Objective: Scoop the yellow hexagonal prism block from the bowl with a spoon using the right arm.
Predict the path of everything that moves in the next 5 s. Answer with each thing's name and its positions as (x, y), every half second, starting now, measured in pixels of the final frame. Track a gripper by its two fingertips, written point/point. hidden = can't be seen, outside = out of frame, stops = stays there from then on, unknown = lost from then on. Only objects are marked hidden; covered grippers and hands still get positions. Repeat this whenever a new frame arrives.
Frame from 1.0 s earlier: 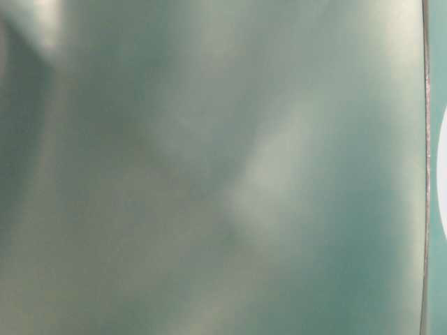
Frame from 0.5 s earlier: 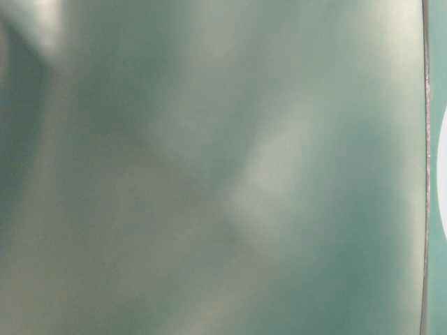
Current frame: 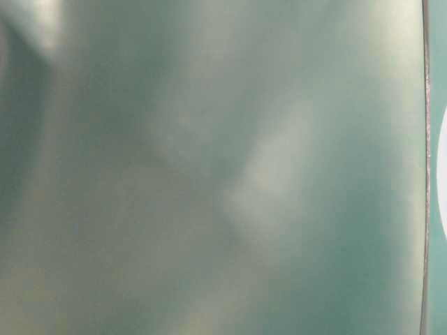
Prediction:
red plastic spoon: hidden hidden hidden hidden hidden hidden hidden hidden (435, 38) (419, 58) hidden
black robot gripper: outside outside outside outside outside outside outside outside outside (376, 40)/(381, 33) (392, 53)/(396, 47)

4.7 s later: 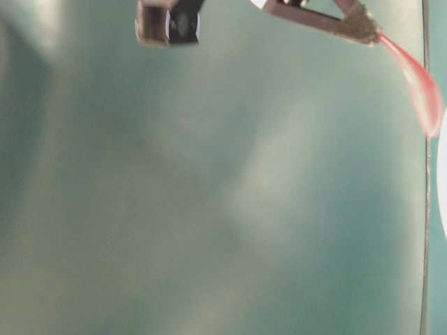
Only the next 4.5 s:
red plastic spoon: (410, 69) hidden hidden hidden hidden (442, 170) (428, 192) (355, 215) (289, 187) (245, 136)
yellow hexagonal prism block: hidden hidden hidden hidden hidden hidden (436, 252) (362, 263) (289, 229) (243, 170)
black robot gripper: (376, 40)/(381, 33) (403, 62)/(406, 56) (431, 84)/(432, 78) (446, 110)/(446, 104) (446, 141)/(446, 135) (439, 161)/(441, 156) (408, 176)/(412, 170) (331, 188)/(339, 182) (268, 157)/(279, 151) (228, 105)/(240, 100)

